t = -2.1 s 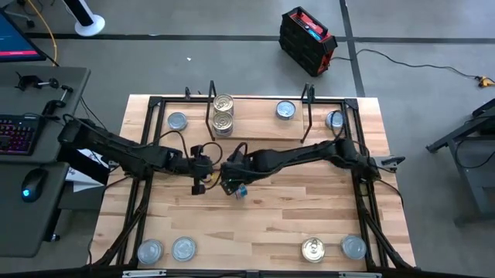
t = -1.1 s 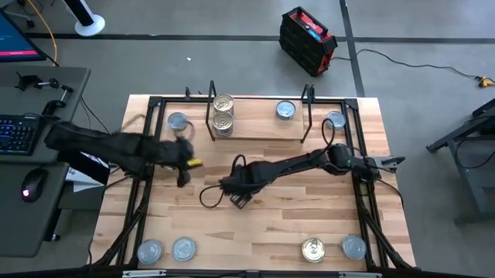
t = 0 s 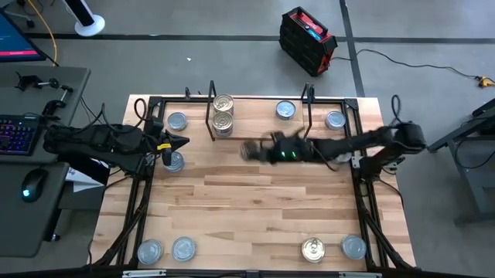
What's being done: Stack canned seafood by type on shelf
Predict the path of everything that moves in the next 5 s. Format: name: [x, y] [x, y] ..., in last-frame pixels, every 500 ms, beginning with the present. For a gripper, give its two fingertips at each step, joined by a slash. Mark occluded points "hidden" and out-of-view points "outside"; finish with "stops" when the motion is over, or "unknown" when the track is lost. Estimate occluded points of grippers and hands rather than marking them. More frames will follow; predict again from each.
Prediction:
gold-lidded blue seafood can: [250, 151] [231, 101] [225, 95] [224, 99] stops
robot's left gripper: [190, 140]/[190, 140] [194, 142]/[194, 142] [194, 142]/[194, 142] [194, 142]/[194, 142] [194, 142]/[194, 142] [194, 142]/[194, 142] [194, 144]/[194, 144] [204, 149]/[204, 149] [209, 151]/[209, 151] [235, 169]/[235, 169] [239, 187]/[239, 187]
robot's right gripper: [250, 156]/[254, 157] [224, 101]/[229, 104] [221, 98]/[226, 101] [220, 98]/[227, 103] [218, 106]/[226, 110] [216, 108]/[223, 113] [249, 145]/[257, 139] [301, 192]/[309, 184] [305, 215]/[306, 214] [314, 264]/[314, 264] [299, 243]/[299, 243]

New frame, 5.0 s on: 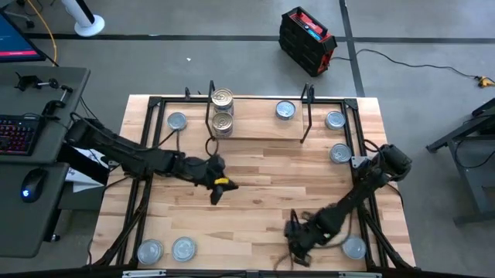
gold-lidded blue seafood can: hidden [224, 213] [222, 213] [220, 212] [218, 212] [211, 212] [213, 211] [217, 210] [218, 199] [220, 173] [222, 149]
robot's left gripper: [239, 187]/[239, 187] [207, 202]/[207, 202] [201, 209]/[201, 209] [206, 207]/[206, 207] [212, 210]/[212, 210] [209, 209]/[209, 209] [196, 204]/[196, 204] [197, 204]/[197, 204] [198, 203]/[198, 203] [197, 202]/[197, 202] [196, 199]/[196, 199]
robot's right gripper: [299, 243]/[299, 243] [236, 222]/[236, 222] [234, 224]/[234, 224] [236, 232]/[236, 232] [231, 218]/[231, 218] [221, 215]/[221, 215] [214, 209]/[214, 209] [218, 216]/[215, 200] [220, 220]/[217, 202] [218, 204]/[217, 195] [221, 139]/[220, 131]

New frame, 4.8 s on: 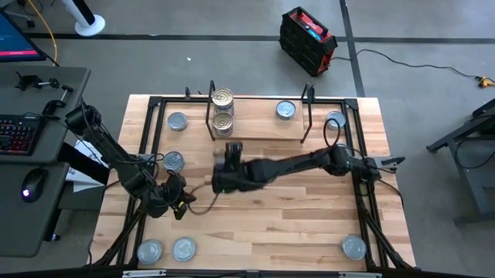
gold-lidded blue seafood can: [222, 157] [222, 137] [221, 118] stops
silver-lidded blue seafood can: hidden hidden [340, 154] [340, 154] [340, 154] hidden hidden hidden hidden [340, 154] [293, 170]
robot's left gripper: [196, 200]/[196, 200] [196, 199]/[196, 199] [195, 199]/[195, 199] [195, 199]/[195, 199] [194, 198]/[194, 198] [197, 205]/[197, 205] [199, 206]/[199, 206] [204, 200]/[204, 200] [210, 200]/[210, 200] stops
robot's right gripper: [227, 161]/[227, 153] [226, 118]/[225, 111] [224, 119]/[223, 111] [223, 125]/[223, 114] [221, 131]/[221, 119] [234, 158]/[234, 146] [288, 208]/[288, 208] [336, 167]/[336, 167] [339, 152]/[339, 152] [328, 154]/[328, 154] [284, 177]/[284, 177]

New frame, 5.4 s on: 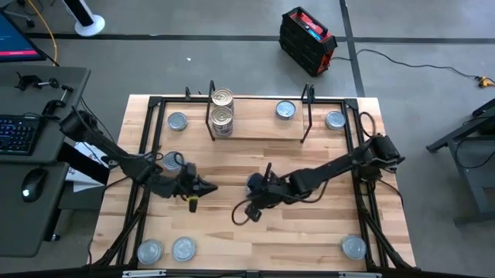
silver-lidded blue seafood can: [255, 184] [256, 184] [252, 181] [250, 181] [249, 182] [248, 183] [246, 183] [242, 183] [239, 182] [238, 187] [238, 188]
robot's left gripper: [217, 188]/[217, 188] [245, 191]/[245, 191] [247, 181]/[247, 181] [244, 180]/[244, 181] [239, 174]/[239, 174] [239, 177]/[239, 177] [237, 180]/[237, 180] [232, 178]/[232, 178] [231, 178]/[231, 178] [230, 174]/[230, 174] [232, 170]/[232, 170]
robot's right gripper: [247, 197]/[247, 197] [271, 193]/[271, 193] [264, 185]/[264, 185] [255, 186]/[255, 186] [261, 182]/[261, 182] [262, 179]/[262, 179] [254, 180]/[254, 180] [244, 182]/[244, 182] [243, 180]/[243, 180] stops

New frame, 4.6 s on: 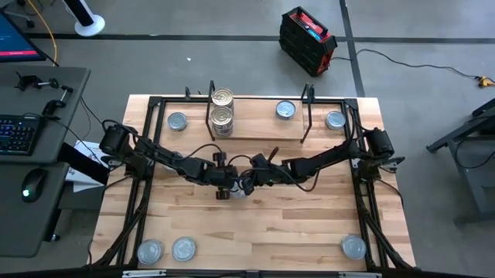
silver-lidded blue seafood can: [238, 188] [238, 188] [238, 188] [238, 188] [237, 188] [230, 182] [230, 175] [233, 173] [233, 172] [234, 171] [246, 151]
robot's left gripper: [232, 174]/[232, 174] [232, 171]/[232, 171] [228, 178]/[228, 178] [231, 182]/[231, 182] [231, 185]/[231, 185] [226, 187]/[226, 187] [226, 186]/[226, 186] [216, 187]/[216, 187] [206, 194]/[206, 194] [204, 200]/[204, 200] [186, 194]/[186, 194]
robot's right gripper: [240, 176]/[240, 176] [244, 181]/[244, 181] [251, 194]/[251, 194] [249, 196]/[249, 196] [246, 195]/[246, 195] [240, 190]/[240, 190] [239, 187]/[239, 187] [234, 173]/[234, 171] [235, 175]/[238, 160] [237, 177]/[240, 165] [245, 160]/[247, 154]

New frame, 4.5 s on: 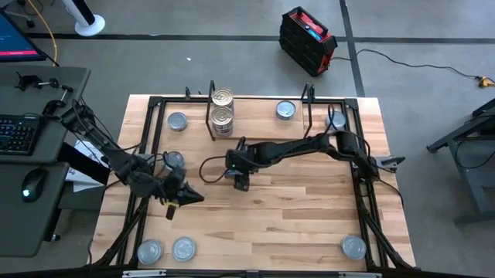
silver-lidded blue seafood can: [234, 171] [246, 151] [259, 131] [270, 122] [277, 130] [280, 131] [282, 129] [285, 129] [282, 127] [282, 127] [280, 121]
robot's left gripper: [204, 200]/[204, 200] [186, 194]/[186, 194] [184, 187]/[184, 187] [195, 154]/[195, 154] [203, 130]/[203, 131] [207, 133]/[207, 134] stops
robot's right gripper: [237, 177]/[240, 165] [245, 160]/[247, 154] [277, 132]/[282, 129] [271, 135]/[275, 136] [281, 135]/[282, 138] [277, 131]/[278, 134] [277, 130]/[280, 134] [283, 123]/[289, 132] [279, 123]/[285, 133] [279, 124]/[284, 134] [277, 124]/[278, 127]

